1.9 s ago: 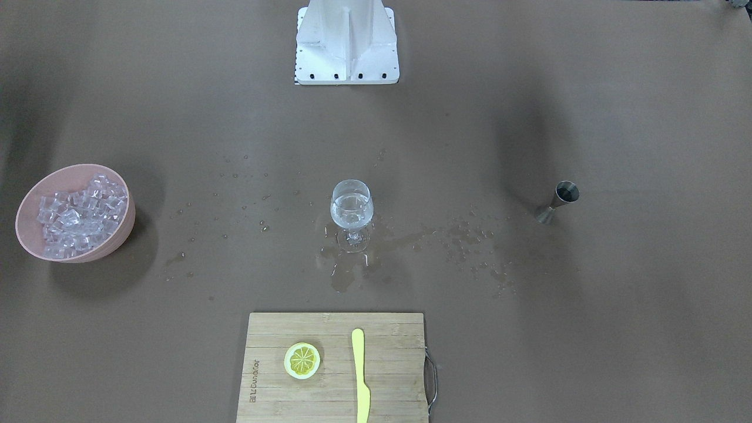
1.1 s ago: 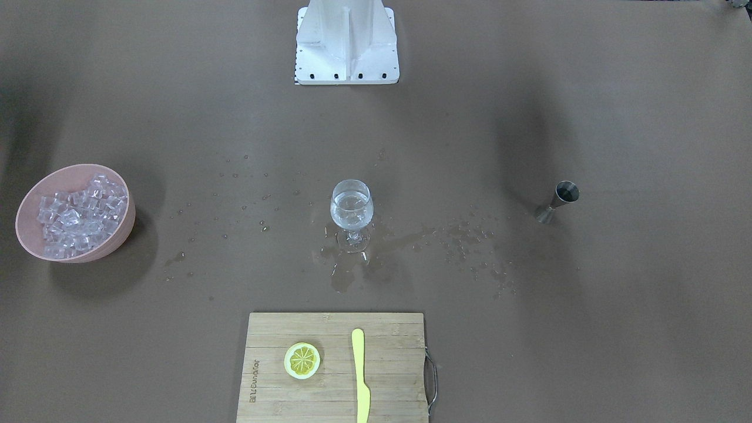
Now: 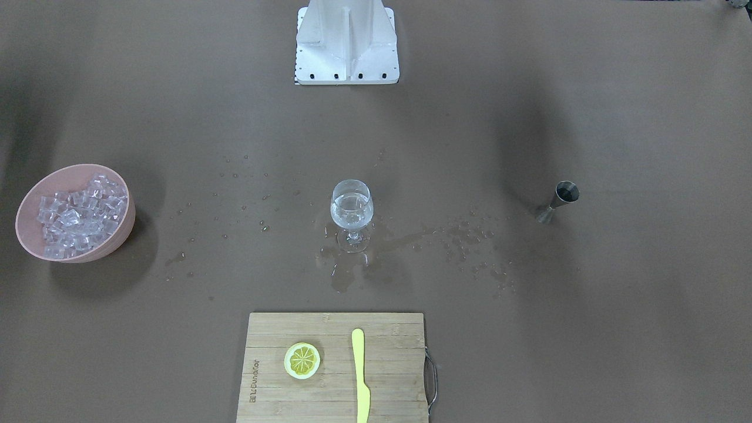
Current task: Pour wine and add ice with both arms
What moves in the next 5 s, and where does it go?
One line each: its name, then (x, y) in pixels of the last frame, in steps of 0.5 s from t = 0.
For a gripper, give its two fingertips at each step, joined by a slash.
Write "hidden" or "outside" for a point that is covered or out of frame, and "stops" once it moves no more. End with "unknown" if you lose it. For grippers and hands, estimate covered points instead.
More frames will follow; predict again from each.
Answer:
robot's left gripper: outside outside outside outside outside outside outside/(724, 148) (673, 144)/(625, 139) (601, 134)/(558, 134) (558, 143)/(519, 149) (565, 161)/(528, 172)

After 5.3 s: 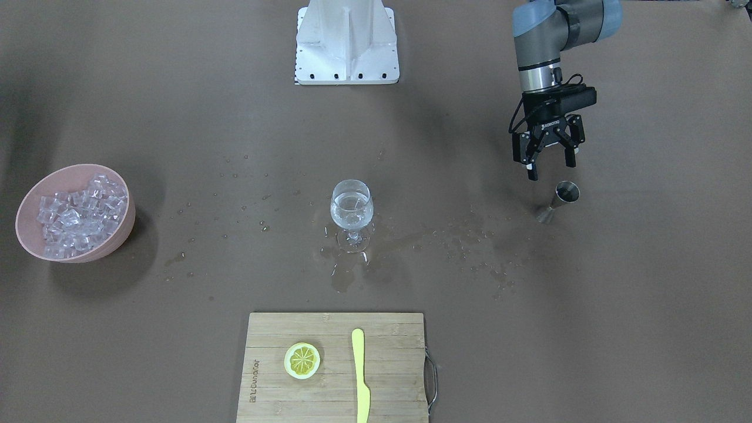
steel jigger: (558, 202) (558, 202) (558, 202) (558, 202) (558, 202) (558, 202) (558, 202) (558, 202) (558, 202) (549, 194) (539, 183)
robot's left gripper: (570, 168)/(534, 180) (566, 178)/(530, 190) (567, 189)/(532, 202) (567, 194)/(532, 208) (564, 199)/(532, 211) (568, 203)/(541, 214) (573, 206)/(548, 217) (571, 210)/(551, 219) (565, 215)/(551, 222) (573, 219)/(565, 222) (567, 205)/(557, 208)

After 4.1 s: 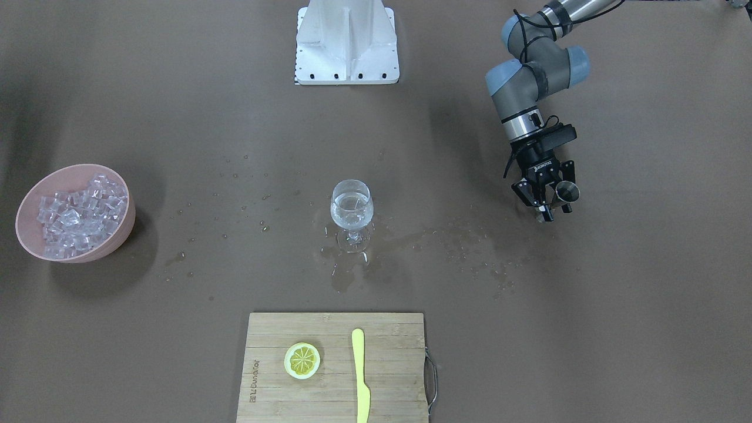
steel jigger: (558, 202) (548, 192) (537, 182) (526, 172) (508, 168) (469, 155) (419, 136) (399, 134) (390, 139) (388, 151) (386, 163)
robot's left gripper: (564, 216)/(553, 221) (575, 219)/(567, 222) (563, 202)/(554, 205) (531, 195)/(521, 197) (516, 198)/(504, 199) (456, 186)/(444, 185) (412, 162)/(401, 158) (395, 153)/(385, 148) (397, 159)/(387, 154) (402, 171)/(393, 166) (396, 179)/(388, 175)

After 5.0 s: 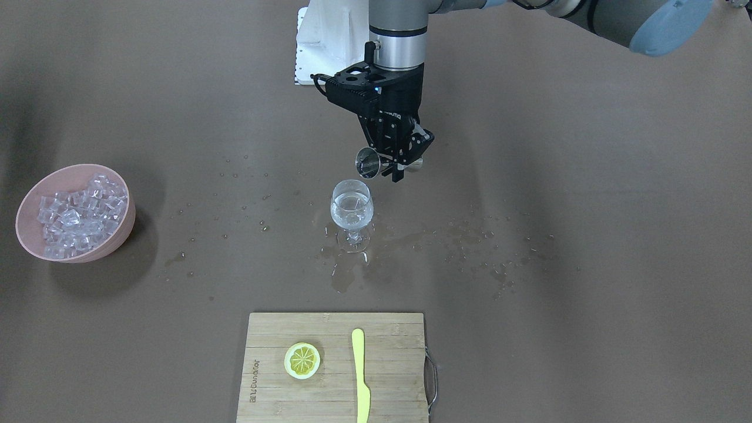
steel jigger: (385, 163) (393, 163) (400, 163) (408, 163) (398, 156) (396, 154) (397, 155) (393, 153) (413, 156) (465, 166) (518, 177)
robot's left gripper: (396, 180)/(387, 175) (405, 183)/(397, 178) (411, 183)/(403, 178) (419, 181)/(412, 176) (411, 174)/(405, 170) (410, 173)/(405, 169) (406, 173)/(403, 169) (404, 174)/(401, 170) (422, 164)/(417, 160) (466, 169)/(456, 166) (535, 196)/(521, 194)

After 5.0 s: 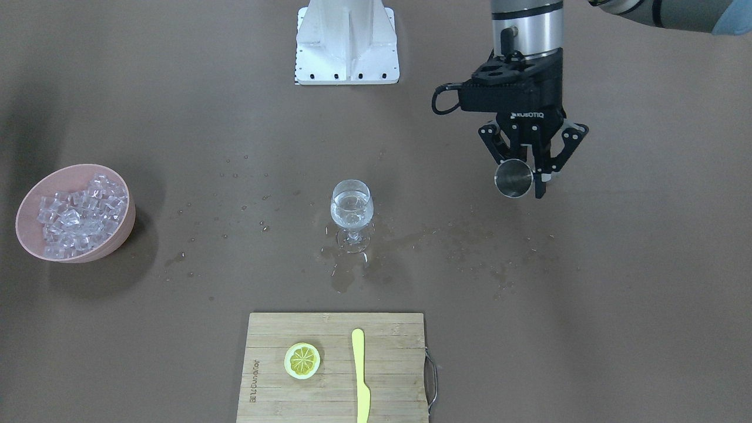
steel jigger: (522, 177) (569, 183) (616, 189) (643, 192) (618, 190) (596, 189) (580, 190) (563, 191) (552, 192) stops
robot's left gripper: (540, 198)/(526, 196) (588, 218)/(573, 216) (625, 213)/(612, 212) (655, 210)/(644, 210) (622, 203)/(611, 203) (595, 213)/(585, 214) (574, 208)/(564, 209) (552, 208)/(543, 208) (553, 210)/(544, 211) (556, 210)/(544, 210) (570, 203)/(532, 205)

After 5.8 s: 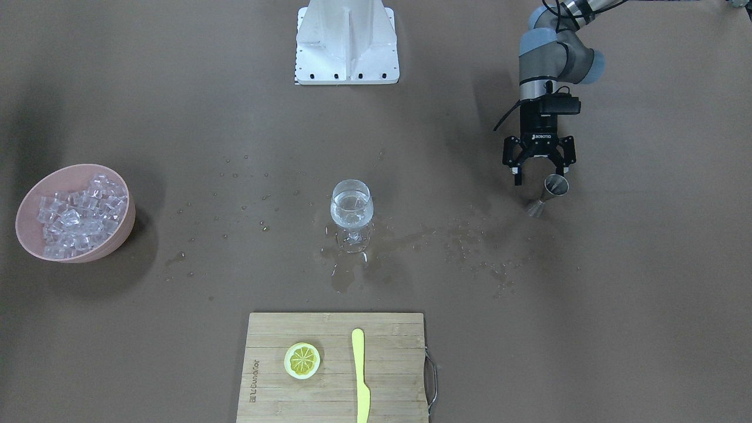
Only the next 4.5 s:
robot's left gripper: (558, 188)/(519, 188) (555, 169)/(517, 167) (557, 147)/(518, 142) (558, 120)/(519, 110) (557, 101)/(514, 93) (573, 116)/(520, 116) (625, 137)/(561, 136) (723, 192)/(651, 181) outside/(691, 205) outside/(699, 203)
robot's right gripper: outside outside outside outside outside outside outside (18, 198)/outside (58, 200)/(2, 218) (84, 200)/(32, 219)

